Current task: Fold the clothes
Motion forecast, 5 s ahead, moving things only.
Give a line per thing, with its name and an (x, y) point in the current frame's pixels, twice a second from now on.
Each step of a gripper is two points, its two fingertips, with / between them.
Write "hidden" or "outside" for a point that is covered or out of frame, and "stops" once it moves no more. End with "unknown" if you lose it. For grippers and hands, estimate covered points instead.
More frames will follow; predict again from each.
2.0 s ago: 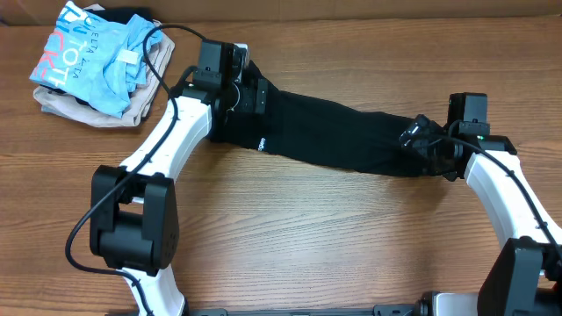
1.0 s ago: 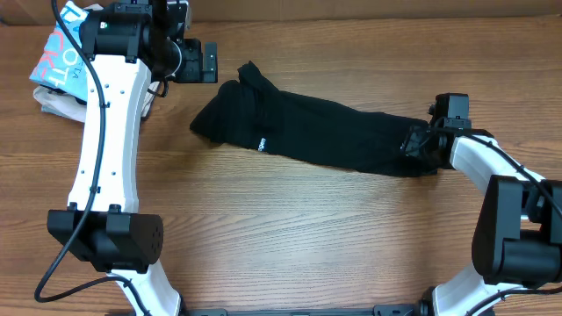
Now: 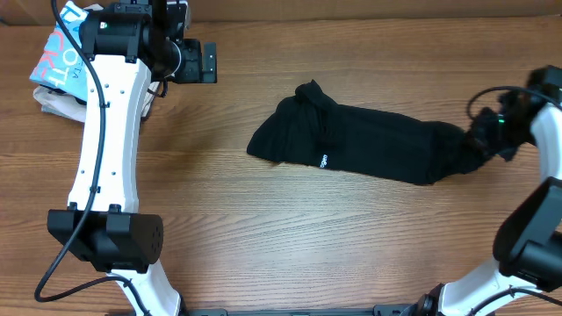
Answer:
black garment with white logo: (356, 140) (343, 139) (343, 139) (343, 139) (343, 139) (311, 134) (297, 133) (306, 134) (322, 136) (327, 137) (327, 136)
robot's left gripper: (169, 73)/(216, 70) (169, 73)/(216, 70) (208, 86)/(247, 92) (245, 109)/(275, 122) (264, 130)/(278, 135) (252, 124)/(252, 124) (241, 105)/(241, 105) (266, 91)/(267, 91) (340, 117)/(340, 117) (353, 127)/(355, 127) (368, 74)/(406, 87)
robot's right gripper: (465, 143)/(467, 144) (347, 124)/(385, 131) (380, 106)/(418, 122) (386, 109)/(422, 124) (387, 109)/(420, 123) (390, 110)/(393, 111) (362, 141)/(362, 141) (346, 151)/(346, 151) (351, 149)/(351, 149) (480, 87)/(480, 87) (491, 95)/(493, 98)

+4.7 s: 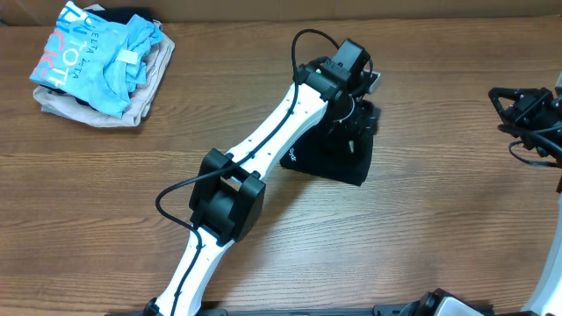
black garment with white logo: (327, 136) (327, 136) (327, 136) (327, 136) (328, 136) (334, 134) (340, 132) stops
robot's left gripper: (351, 120)/(377, 129) (326, 20)/(368, 29) (224, 17)/(267, 13) (214, 23)/(259, 20) (212, 24)/(257, 21) (212, 26)/(257, 22) (212, 26)/(257, 23) (209, 37)/(255, 37) (243, 70)/(284, 75) (322, 119)/(342, 130) (321, 145)/(321, 145)
robot's right gripper: (492, 93)/(492, 93) (471, 92)/(480, 101) (353, 106)/(376, 110) (335, 131)/(357, 134) (323, 137)/(346, 136) (330, 115)/(334, 115) (372, 91)/(372, 91) (374, 132)/(385, 133) (397, 84)/(435, 95) (420, 85)/(447, 97) (421, 87)/(445, 97)

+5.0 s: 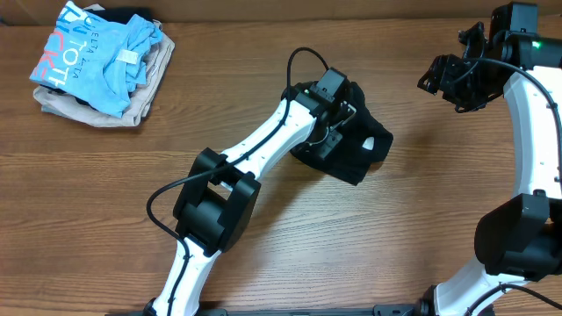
black garment with white logo: (341, 133) (323, 127) (292, 120) (292, 120) (291, 119) (289, 118) (288, 118) hidden hidden (9, 16) (37, 32)
robot's left gripper: (321, 145)/(321, 145) (266, 112)/(290, 134) (242, 85)/(272, 112) (298, 124)/(314, 160) (294, 135)/(309, 170) (298, 146)/(298, 147) (282, 109)/(283, 110) (202, 20)/(204, 21) outside outside (52, 20)/(54, 21)

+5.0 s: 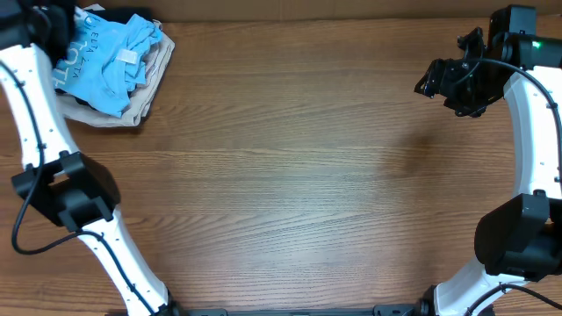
black garment with white logo: (37, 32) (90, 51) stops
robot's left gripper: (52, 20)/(54, 21) (112, 38)/(154, 48) (126, 39)/(168, 38) (132, 20)/(176, 17) stops
robot's right gripper: (418, 91)/(447, 104) (416, 90)/(449, 104) (431, 71)/(474, 87) (499, 19)/outside (495, 17)/(555, 37) outside (414, 90)/(466, 92) (403, 164)/(448, 164) (401, 178)/(445, 177) stops

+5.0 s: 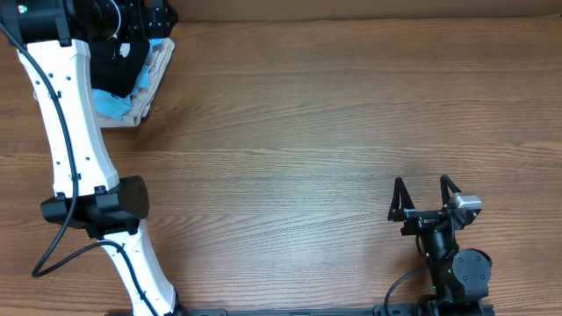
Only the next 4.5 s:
robot's left gripper: (133, 20)/(177, 16) (155, 67)/(199, 64) (152, 143)/(202, 152) (153, 175)/(204, 187) (149, 174)/(201, 184) (155, 180)/(204, 187) stops

